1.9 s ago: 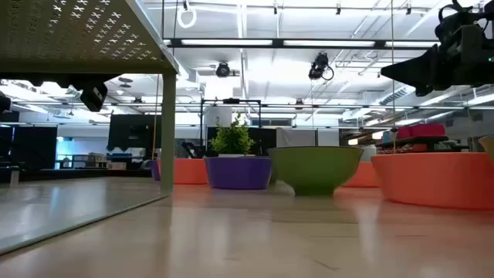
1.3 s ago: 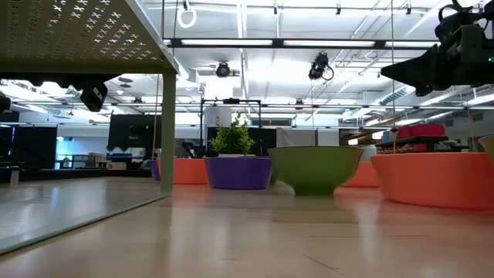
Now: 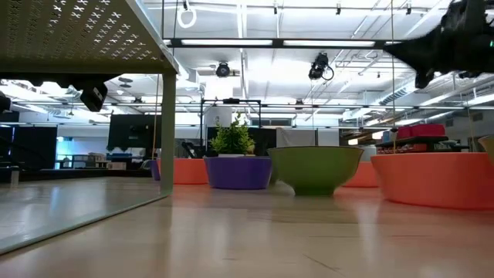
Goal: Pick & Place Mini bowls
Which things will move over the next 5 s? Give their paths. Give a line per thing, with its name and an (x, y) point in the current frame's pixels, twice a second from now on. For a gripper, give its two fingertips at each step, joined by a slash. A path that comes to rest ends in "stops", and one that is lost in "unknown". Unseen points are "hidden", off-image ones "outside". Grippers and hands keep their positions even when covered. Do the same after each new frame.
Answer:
green ceramic bowl: (315, 169) (315, 169) (315, 169) (313, 169) (311, 169) (310, 163) (310, 132) (320, 102) (334, 73) (340, 62) (341, 65)
robot's left gripper: (129, 71)/(128, 69) (129, 71)/(128, 69) (129, 71)/(128, 69) (129, 71)/(128, 69) (128, 71)/(128, 69) (130, 69)/(129, 68) outside outside (328, 42)/(318, 31) (328, 37)/(324, 29) (331, 35)/(326, 22)
robot's right gripper: (386, 40)/(386, 40) (386, 18)/(386, 19) (346, 33)/(343, 37) (357, 107)/(342, 115) (334, 158)/(323, 154) (319, 158)/(318, 157) (320, 116)/(320, 116) (361, 28)/(360, 28) (368, 30)/(367, 30) (370, 30)/(369, 31) (370, 33)/(368, 34)

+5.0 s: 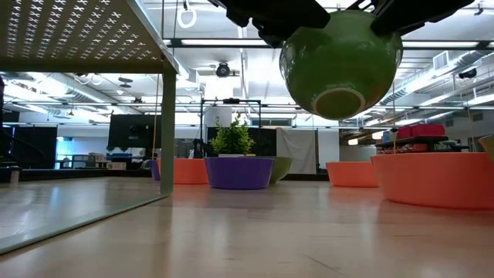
robot's left gripper: (331, 35)/(326, 22) (325, 29)/(324, 28) (303, 19)/(302, 19) outside outside outside outside outside outside outside outside
robot's right gripper: (370, 33)/(368, 34) (371, 30)/(368, 31) outside outside outside outside outside outside outside outside outside

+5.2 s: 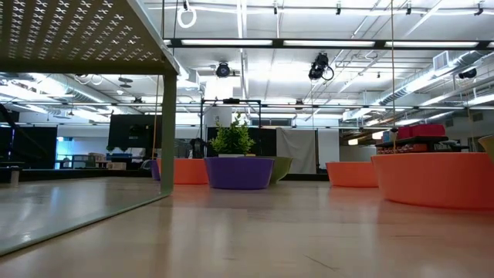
purple plastic bowl: (239, 173) (239, 173) (239, 173) (239, 173) (239, 173) (239, 173) (239, 173) (239, 173) (239, 173) (252, 145) (224, 78)
robot's left gripper: outside outside outside outside outside outside outside (264, 132)/(268, 136) (262, 157)/(266, 161) (261, 169)/(261, 169) (246, 12)/(246, 11)

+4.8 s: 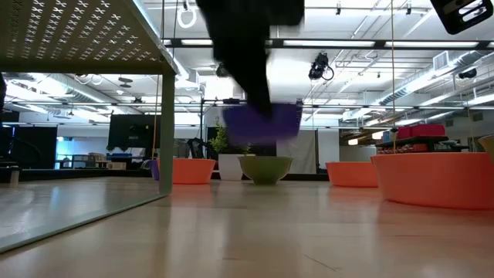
purple plastic bowl: (262, 124) (165, 9) (136, 16) (130, 15) (126, 14) (125, 14) (120, 17) stops
robot's left gripper: (271, 108)/(271, 108) outside outside outside outside outside outside outside outside outside (221, 72)/(226, 69)

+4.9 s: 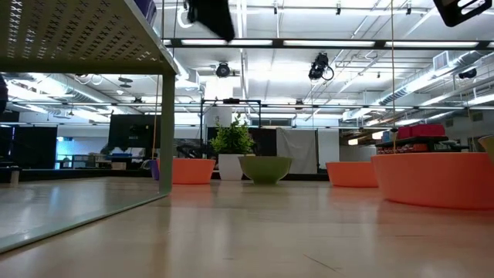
orange plastic bowl: (187, 171) (187, 171) (187, 171) (187, 171) (187, 171) (188, 171) (188, 168) (190, 159) hidden hidden hidden
robot's left gripper: (229, 46)/(233, 42) (209, 124)/(216, 122) (209, 152)/(221, 151) (207, 162)/(217, 163) (206, 171)/(211, 172) (208, 166)/(214, 167) (201, 163)/(206, 164) (206, 158)/(206, 158) (226, 22)/(226, 22) outside outside

